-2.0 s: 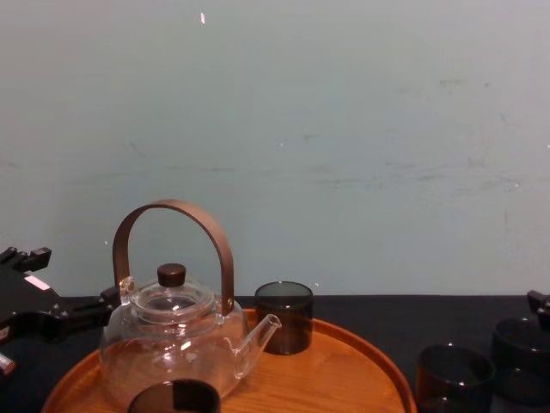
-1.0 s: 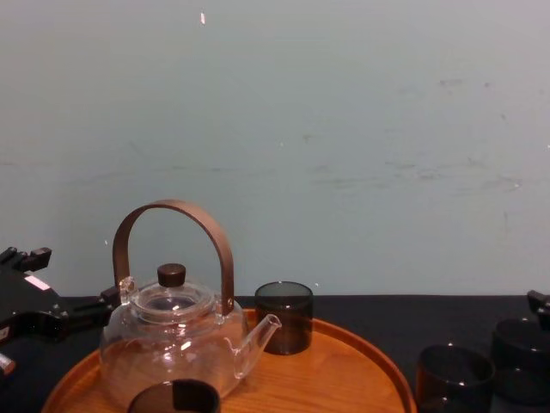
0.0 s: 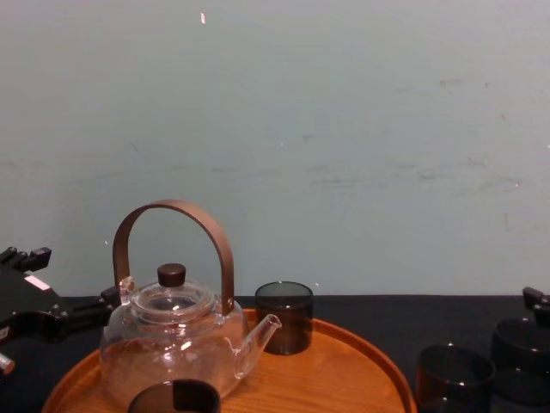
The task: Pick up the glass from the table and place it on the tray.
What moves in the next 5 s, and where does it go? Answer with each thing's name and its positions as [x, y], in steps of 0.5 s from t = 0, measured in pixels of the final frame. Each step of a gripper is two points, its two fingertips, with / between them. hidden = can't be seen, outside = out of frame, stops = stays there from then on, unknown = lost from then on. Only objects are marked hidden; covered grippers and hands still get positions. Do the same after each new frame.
right gripper: [528, 297]/[548, 272] [497, 333]/[534, 303] [466, 369]/[518, 334] [457, 386]/[516, 351] [462, 394]/[524, 360] [450, 403]/[511, 370] [437, 397]/[496, 364] [424, 394]/[483, 362] [414, 391]/[471, 361] [411, 390]/[466, 360] [412, 387]/[464, 359]

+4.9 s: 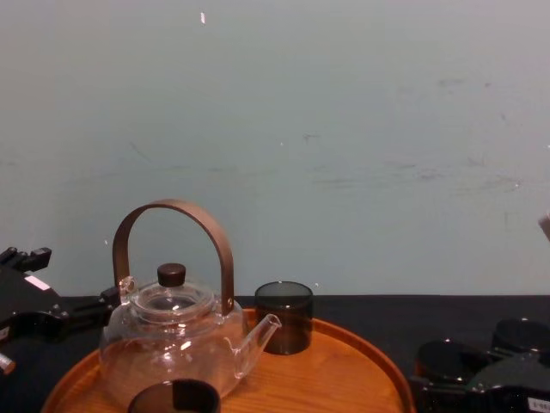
smoky grey glass: [451, 382] [449, 379] [429, 344] [405, 334] [369, 340] [339, 359] [311, 380] [283, 401] [272, 411] [266, 411] [264, 411]
right gripper: [412, 388]/[465, 360] [411, 385]/[462, 357] [391, 344]/[442, 316] [366, 334]/[417, 301] [329, 341]/[380, 307] [298, 363]/[351, 327] [269, 388]/[324, 349] [241, 411]/[297, 372] [230, 411]/[285, 385] [224, 411]/[280, 396] [220, 411]/[283, 387]

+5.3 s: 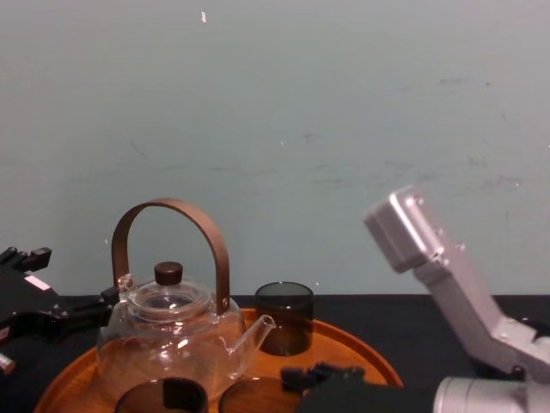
right gripper: [218, 411]/[285, 379] [243, 395]/[308, 357] [268, 377]/[330, 334] [293, 359]/[352, 311] [384, 356]/[443, 317] [463, 355]/[519, 323] [516, 356]/[548, 325] [543, 350]/[548, 320] [540, 345]/[548, 315] [525, 344]/[548, 315] [511, 346]/[548, 316]

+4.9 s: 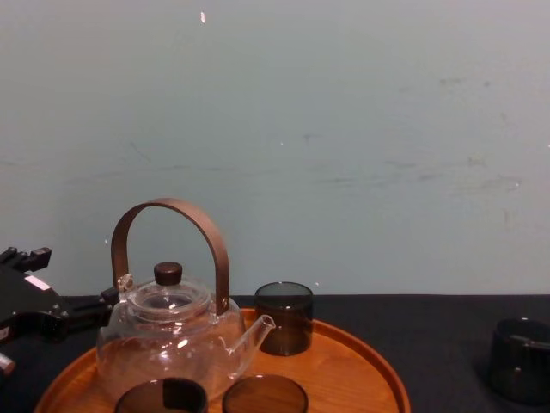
smoky grey glass: [525, 361] [524, 361] [521, 361] [519, 361] [518, 361] [509, 353] [487, 336] [433, 331] [376, 331] [345, 336] [336, 341]
right gripper: [513, 346]/[548, 317] [503, 345]/[548, 316] [497, 347]/[548, 319] [493, 350]/[546, 325] [493, 349]/[544, 332] [485, 342]/[533, 327] [464, 326]/[511, 311] [409, 324]/[455, 303] [351, 326]/[397, 299] [318, 332]/[365, 304] [310, 337]/[356, 309]

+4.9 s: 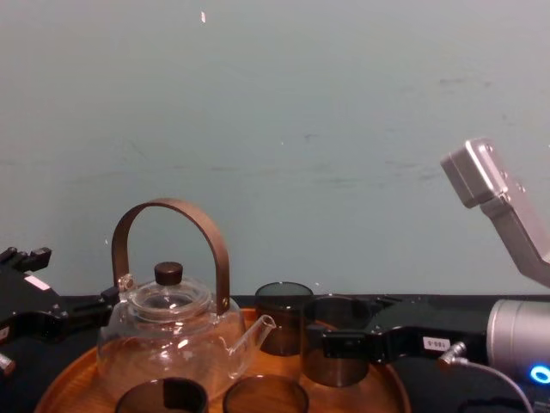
smoky grey glass: [336, 341] [337, 343] [335, 345] [333, 348] [332, 352] [330, 358] stops
right gripper: [309, 336]/[356, 309] [310, 339]/[356, 312] [307, 341]/[353, 314] [306, 343]/[352, 316] [306, 346]/[352, 318] [306, 348]/[353, 317] [308, 342]/[356, 309] [325, 313]/[374, 280] [375, 279]/[427, 251] [456, 267]/[511, 245] [493, 272]/[539, 251]

